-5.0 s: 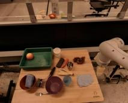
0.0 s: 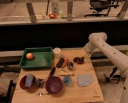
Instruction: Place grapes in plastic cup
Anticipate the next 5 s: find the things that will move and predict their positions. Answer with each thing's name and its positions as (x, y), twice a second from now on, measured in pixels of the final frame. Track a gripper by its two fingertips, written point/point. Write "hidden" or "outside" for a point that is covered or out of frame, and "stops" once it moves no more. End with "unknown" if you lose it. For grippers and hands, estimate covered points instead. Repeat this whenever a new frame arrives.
robot's right gripper: (85, 60)/(82, 48) (84, 60)/(81, 49) (82, 60)/(80, 50) (80, 61)/(78, 50) (80, 61)/(77, 51) (79, 61)/(77, 51) (79, 61)/(77, 51) (79, 62)/(77, 52) (80, 63)/(77, 54) (80, 63)/(78, 56) (80, 60)/(80, 59)

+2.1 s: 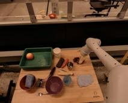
robot's right gripper: (79, 61)/(77, 51) (79, 61)/(77, 51) (79, 61)/(77, 51) (79, 62)/(77, 52) (80, 63)/(77, 54) (80, 62)/(78, 57) (80, 60)/(80, 59) (82, 58)/(81, 58) (83, 56)/(83, 55) (85, 53)/(85, 52) (85, 52)/(85, 51)

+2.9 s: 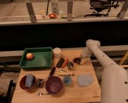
robot's right gripper: (80, 60)/(80, 59) (81, 59)/(81, 58) (83, 56)/(83, 56) (85, 53)/(85, 53) (85, 52)/(85, 51) (85, 52)/(85, 51) (85, 52)/(85, 51) (85, 52)/(84, 52) (85, 54)/(84, 53) (85, 56)/(84, 55) (84, 58)/(83, 57)

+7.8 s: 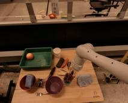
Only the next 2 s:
robot's right gripper: (72, 73)/(71, 72) (71, 73)/(70, 72) (70, 74)/(70, 73) (70, 74)/(68, 73) (74, 76)/(64, 71)

